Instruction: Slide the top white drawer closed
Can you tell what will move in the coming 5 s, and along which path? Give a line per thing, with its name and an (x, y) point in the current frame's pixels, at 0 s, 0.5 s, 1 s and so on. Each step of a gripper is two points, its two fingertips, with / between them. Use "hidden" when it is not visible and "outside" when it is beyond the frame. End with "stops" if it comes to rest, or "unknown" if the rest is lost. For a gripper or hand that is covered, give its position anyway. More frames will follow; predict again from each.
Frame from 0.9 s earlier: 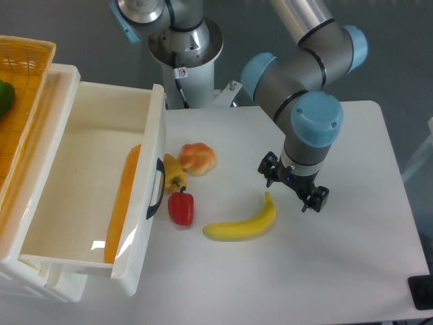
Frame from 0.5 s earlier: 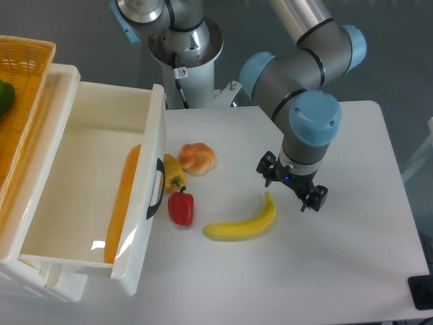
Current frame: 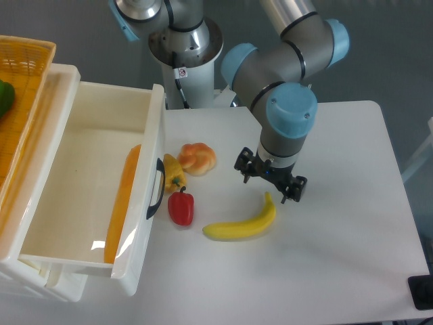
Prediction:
white drawer with black handle: (96, 183) (96, 183) (96, 183) (96, 183) (93, 182) (91, 182) (81, 182) (68, 181) (54, 180) (38, 178) (32, 178)
gripper: (280, 199)/(246, 180) (265, 196)/(229, 189) (208, 203)/(202, 201) (180, 193)/(180, 193) (170, 191)/(170, 191) (161, 188)/(161, 188) (152, 185)/(152, 185) (134, 185)/(134, 185) (116, 184)/(116, 184) (97, 180)/(97, 180) (91, 182)/(91, 182)

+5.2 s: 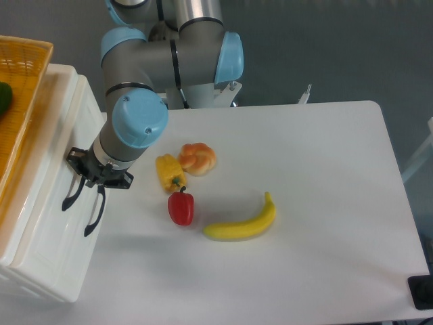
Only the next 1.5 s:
gripper: (90, 183)/(90, 183) (104, 188)/(88, 180) (192, 203)/(151, 192) (271, 205)/(231, 198)

